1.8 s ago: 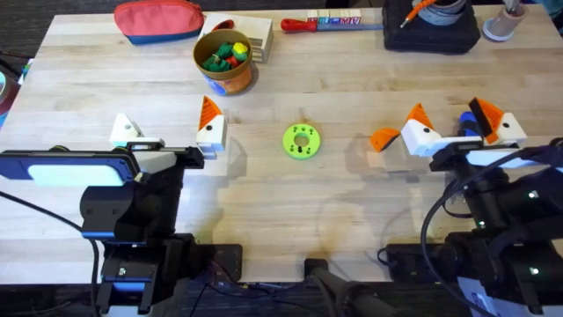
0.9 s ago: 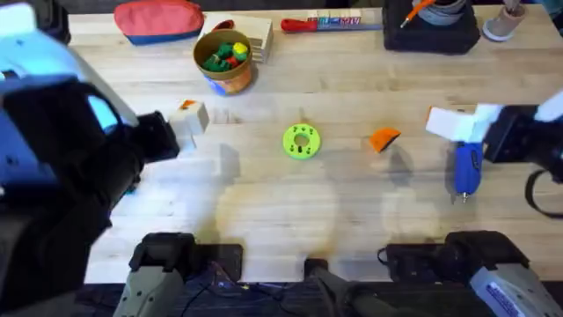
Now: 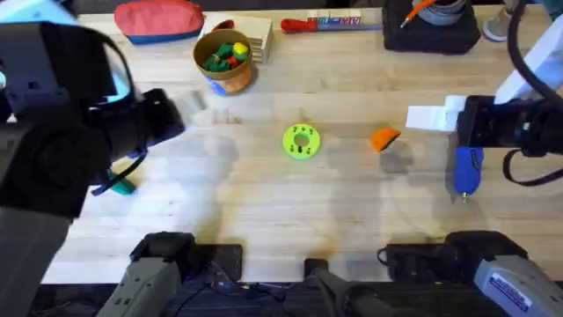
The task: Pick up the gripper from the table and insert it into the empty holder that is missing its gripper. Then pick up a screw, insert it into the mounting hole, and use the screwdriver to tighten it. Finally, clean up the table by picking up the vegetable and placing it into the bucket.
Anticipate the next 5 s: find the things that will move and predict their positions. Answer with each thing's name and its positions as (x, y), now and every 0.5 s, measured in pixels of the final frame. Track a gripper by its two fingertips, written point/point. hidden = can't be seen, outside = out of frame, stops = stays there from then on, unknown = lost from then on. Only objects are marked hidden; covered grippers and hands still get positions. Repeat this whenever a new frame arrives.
left gripper: (128, 97)/(199, 107) (241, 66)/(329, 81) (240, 65)/(329, 87) (213, 84)/(300, 111) (206, 99)/(290, 128) (212, 107)/(291, 136) (218, 114)/(292, 141) (238, 123)/(305, 164) (259, 135)/(316, 192) (264, 139)/(318, 201) (265, 139)/(318, 201)
right gripper: (423, 126)/(470, 113) (423, 127)/(470, 114) (423, 127)/(470, 114) (423, 127)/(470, 114) (423, 127)/(470, 114) (423, 127)/(470, 114) (423, 127)/(470, 114) (421, 123)/(467, 109) (392, 136)/(432, 114) (377, 145)/(403, 123) (382, 142)/(391, 130)

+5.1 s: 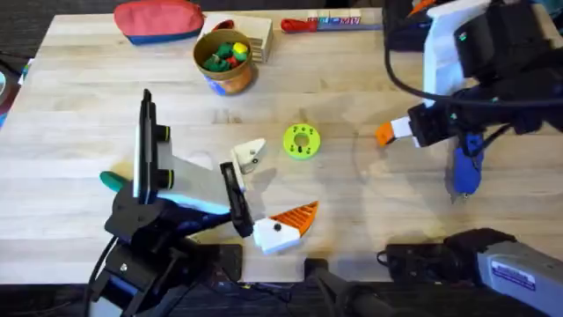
orange gripper finger: (388, 134) (331, 118) (307, 121) (291, 128) (275, 135) (261, 137) (248, 137) (250, 137) stops
left gripper: (265, 139)/(318, 201) (265, 139)/(318, 201) (262, 137)/(317, 196) (259, 134)/(316, 191) (256, 132)/(314, 185) (248, 128)/(310, 174) (239, 123)/(304, 162) (271, 129)/(306, 164) (275, 131)/(308, 166) stops
right gripper: (383, 141)/(389, 131) (334, 116)/(336, 119) (311, 115)/(314, 123) (295, 121)/(300, 130) (279, 127)/(286, 137) (264, 126)/(272, 138) (250, 123)/(259, 138) (249, 122)/(263, 137) (251, 119)/(283, 132) (286, 122)/(320, 124) (298, 142)/(322, 136)

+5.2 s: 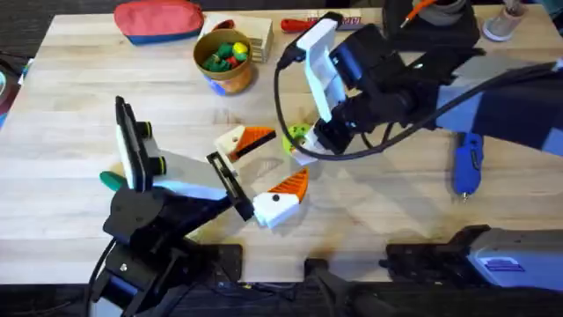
lime green disc with holes: (301, 141) (301, 141) (299, 142) (302, 139) (307, 131) stops
right gripper: (296, 156)/(314, 146) (293, 153)/(304, 149) (297, 151)/(302, 148) (299, 147)/(304, 144) (308, 128)/(312, 126) (304, 97)/(309, 97) (262, 101)/(267, 103) (234, 126)/(239, 128) (234, 135)/(239, 136) (233, 139)/(239, 138) (225, 150)/(246, 132)

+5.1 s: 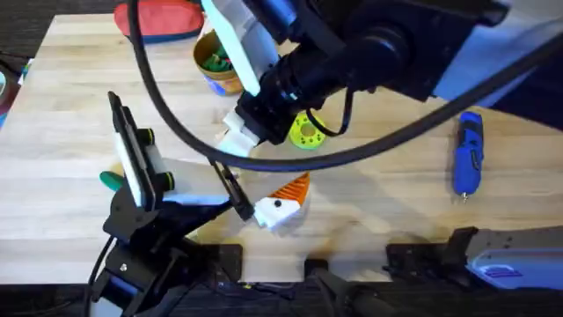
blue electric screwdriver: (468, 155) (468, 155) (468, 155) (468, 155) (468, 155) (468, 155) (468, 154) (467, 151) (471, 144) (485, 126) (486, 87)
left gripper: (276, 130)/(310, 171) (282, 138)/(304, 164) (288, 145)/(298, 158) (291, 150)/(294, 153) stops
right gripper: (223, 152)/(248, 131) (281, 151)/(311, 126) (339, 149)/(373, 122) (376, 143)/(416, 118) (425, 122)/(476, 122) (460, 122)/(515, 132) (460, 132)/(507, 140) (457, 136)/(491, 144) (464, 129)/(489, 141) (488, 102)/(509, 118) (494, 56)/(512, 71)

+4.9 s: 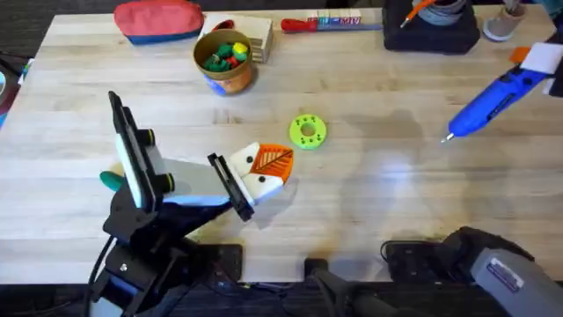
blue electric screwdriver: (502, 94) (419, 58) (360, 61) (301, 64) (252, 68) (243, 70) (281, 56) (320, 50) (354, 90) (357, 99) (356, 99)
right gripper: (514, 61)/(534, 81) (413, 36)/(425, 29) (346, 41)/(360, 28) (279, 45)/(295, 27) (224, 51)/(241, 28) (216, 62)/(230, 37) (256, 52)/(272, 29) (298, 51)/(313, 30) (339, 98)/(342, 78) (340, 110)/(344, 85) (344, 117)/(355, 74)

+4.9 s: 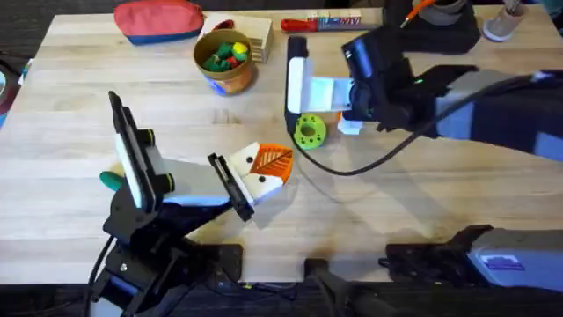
orange gripper finger: (270, 158) (258, 141) (251, 137) (201, 138) hidden (167, 135) (131, 152) (128, 160) (124, 163) (142, 135) (185, 84)
small black screw: (250, 159) (239, 141) (233, 137) (181, 139) hidden hidden hidden hidden hidden hidden hidden
green toy cucumber: (117, 182) (117, 182) (117, 182) hidden (117, 182) (117, 182) (117, 182) (118, 182) (120, 175) (138, 146) (181, 94)
left gripper: (291, 150)/(293, 151) (279, 134)/(308, 169) (273, 129)/(306, 169) (217, 124)/(262, 138) (205, 114)/(230, 157) (170, 144)/(140, 183) (133, 162)/(106, 202) (129, 168)/(106, 194) (125, 170)/(114, 182) (143, 141)/(132, 152) (186, 89)/(173, 101)
right gripper: (339, 121)/(346, 75) (364, 103)/(391, 70) (374, 91)/(422, 69) (363, 95)/(411, 71) (362, 95)/(411, 71) (362, 94)/(411, 70) (362, 94)/(411, 70) (362, 94)/(411, 70) (362, 94)/(410, 70) (360, 92)/(408, 68) (357, 91)/(404, 68)

